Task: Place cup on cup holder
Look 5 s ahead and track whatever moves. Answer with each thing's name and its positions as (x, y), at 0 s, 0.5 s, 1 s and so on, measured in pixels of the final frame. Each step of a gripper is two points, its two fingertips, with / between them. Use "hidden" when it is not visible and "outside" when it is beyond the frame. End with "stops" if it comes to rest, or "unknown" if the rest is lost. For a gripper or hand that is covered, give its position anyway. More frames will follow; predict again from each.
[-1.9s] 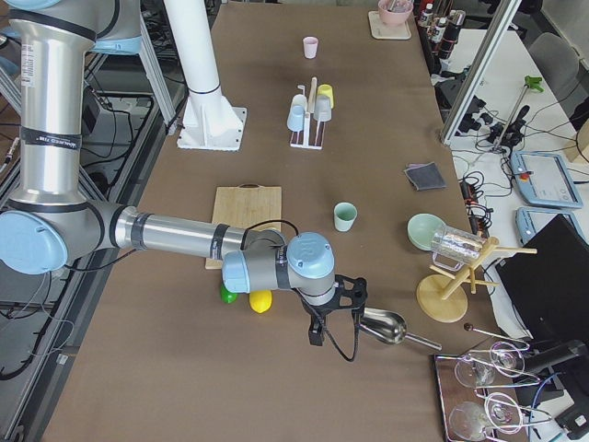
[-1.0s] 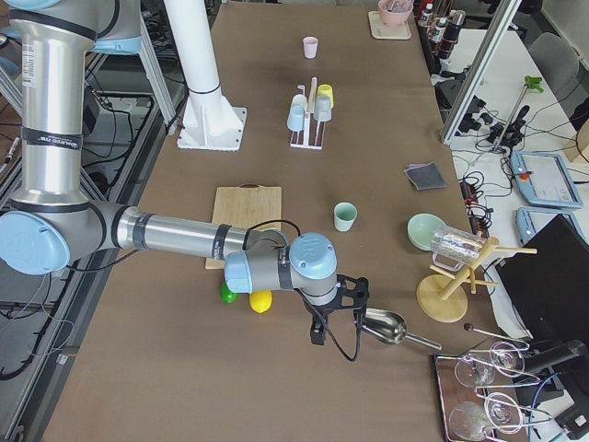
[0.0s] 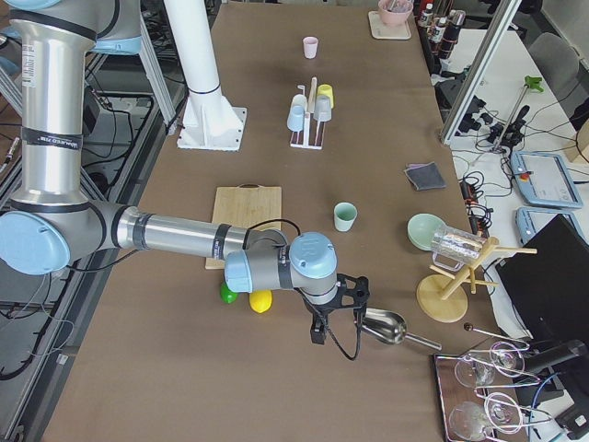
robot's left gripper: outside/(324, 4) outside/(326, 3) outside/(327, 3) outside/(327, 6) (338, 2)/(328, 11) (338, 5)/(327, 15) (332, 15)/(318, 23) (322, 31)/(307, 36) (318, 39)/(302, 42) (324, 42)/(307, 43) (322, 49)/(306, 49)
robot's right gripper: (328, 302)/(323, 336) (328, 300)/(323, 334) (329, 292)/(326, 324) (342, 267)/(342, 296) (349, 238)/(354, 264) (356, 212)/(364, 236) (357, 192)/(366, 213) (360, 194)/(373, 213) (353, 198)/(367, 215) stops

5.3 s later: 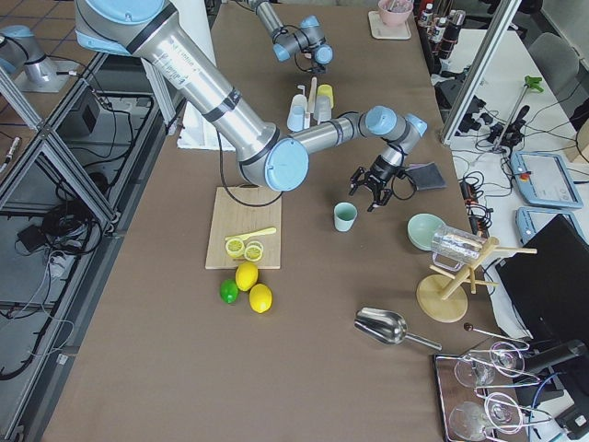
pink cup: (310, 47) hidden hidden hidden hidden hidden (316, 45) (326, 35) (336, 25) (345, 19) (348, 23)
robot's left gripper: (321, 50)/(305, 50) (321, 50)/(305, 50) (319, 49)/(303, 49) (318, 48)/(302, 48) (317, 47)/(301, 47) (317, 46)/(303, 46) (320, 42)/(308, 43) (329, 33)/(317, 35) (343, 23)/(330, 26) (352, 19)/(339, 23) (356, 22)/(343, 27)
robot's right gripper: (350, 196)/(367, 211) (343, 196)/(361, 209) (337, 200)/(357, 212) (335, 203)/(355, 215) (333, 207)/(354, 218) (332, 210)/(354, 220) (332, 211)/(354, 222) (331, 213)/(353, 223) (331, 214)/(353, 225) stops

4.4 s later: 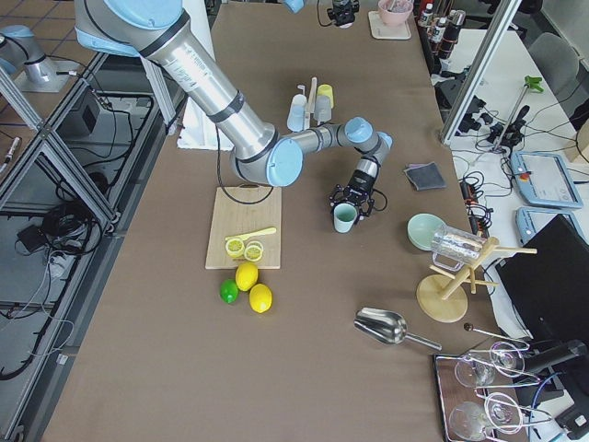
mint green cup: (344, 217) (345, 217) (352, 209) (367, 186) (378, 166) (379, 148) (380, 131) (379, 109) (368, 95) (352, 88) (342, 89)
pink cup: (344, 18) (347, 22) (350, 26) (353, 29) (351, 33) (341, 30) (330, 27) (316, 23) (306, 32) (301, 47) (298, 64)
robot's left gripper: (351, 19)/(337, 23) (355, 21)/(342, 25) (357, 28)/(344, 33) (361, 31)/(348, 37) (359, 37)/(346, 44) (350, 45)/(337, 52) (340, 38)/(327, 45) (328, 26)/(313, 32) (307, 34)/(291, 38) (306, 51)/(290, 54) (309, 69)/(293, 72)
robot's right gripper: (331, 215)/(353, 225) (333, 218)/(350, 226) (340, 213)/(357, 221) (355, 190)/(372, 197) (370, 167)/(387, 174) (379, 147)/(394, 155) (379, 126)/(394, 133) (369, 110)/(385, 116) (359, 92)/(375, 98) (342, 88)/(357, 94) (334, 92)/(350, 96)

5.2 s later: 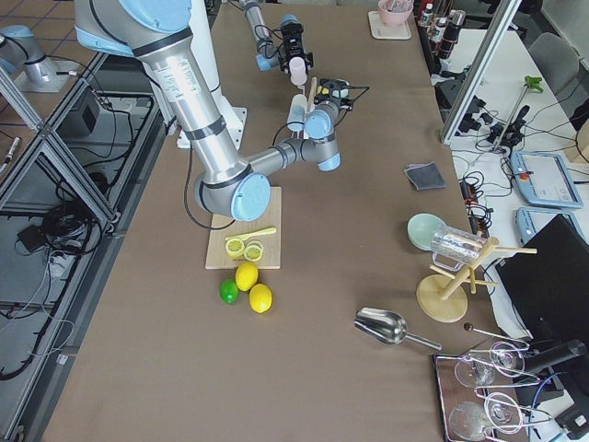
mint green cup: (340, 90) (336, 92) (332, 93) (329, 99) (327, 107) (325, 115) (324, 119) stops
pink cup: (298, 71) (299, 74) (301, 77) (301, 83) (302, 90) (302, 96) stops
robot's left gripper: (307, 76)/(291, 78) (307, 83)/(292, 85) (310, 83)/(294, 85) (311, 84)/(295, 86) (313, 81)/(292, 85) (312, 77)/(291, 80) (311, 73)/(291, 76) (313, 72)/(294, 77) (325, 64)/(308, 71) (332, 61)/(317, 71) (340, 50)/(327, 62)
robot's right gripper: (332, 94)/(347, 97) (329, 91)/(345, 93) (325, 94)/(341, 96) (321, 97)/(336, 99) (320, 101)/(335, 103) (320, 103)/(335, 106) (318, 105)/(338, 108) (318, 107)/(340, 110) (317, 121)/(340, 127) (327, 150)/(349, 162) (333, 194)/(350, 213)

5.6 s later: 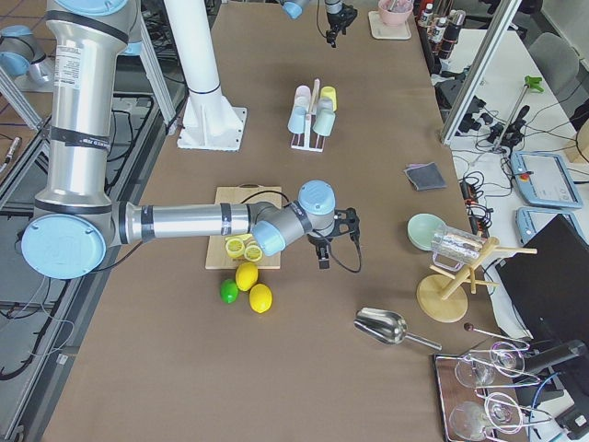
robot's left gripper: (343, 37)/(333, 49) (338, 16)/(335, 25) outside/(326, 0) outside stops
robot's right gripper: (320, 237)/(324, 264) (306, 273)/(302, 301) (300, 300)/(293, 330) (298, 306)/(288, 338) (298, 299)/(287, 330) (292, 294)/(282, 326) (295, 294)/(287, 328) (301, 298)/(292, 332) (305, 297)/(294, 330) stops

